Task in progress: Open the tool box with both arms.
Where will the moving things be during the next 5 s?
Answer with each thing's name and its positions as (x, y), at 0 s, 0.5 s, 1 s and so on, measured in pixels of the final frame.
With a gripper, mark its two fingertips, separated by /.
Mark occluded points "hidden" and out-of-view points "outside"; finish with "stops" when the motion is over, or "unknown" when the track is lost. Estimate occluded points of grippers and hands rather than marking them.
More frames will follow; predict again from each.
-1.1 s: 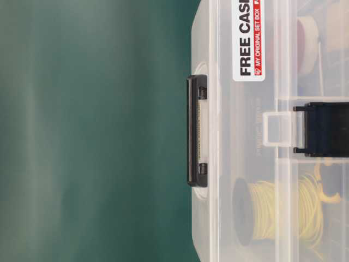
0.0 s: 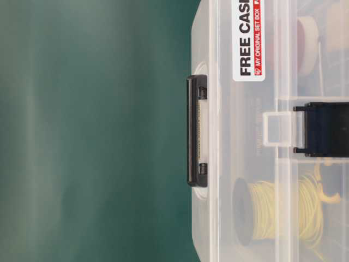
translucent toolbox lid: (238, 130) (238, 130) (238, 130) (238, 130) (230, 131) (199, 131) (193, 132) (178, 132) (174, 132) stops

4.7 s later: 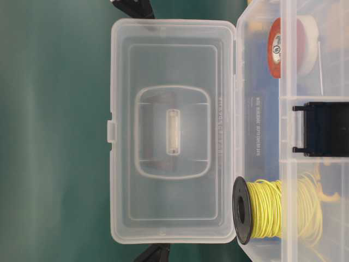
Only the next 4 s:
translucent toolbox lid: (173, 132) (174, 132) (187, 133) (194, 133) stops
right gripper: (148, 26)/(154, 23) (152, 29)/(157, 27) (153, 13)/(157, 10) (157, 10)/(162, 7) (162, 18)/(171, 8) (164, 21)/(176, 4) outside outside outside

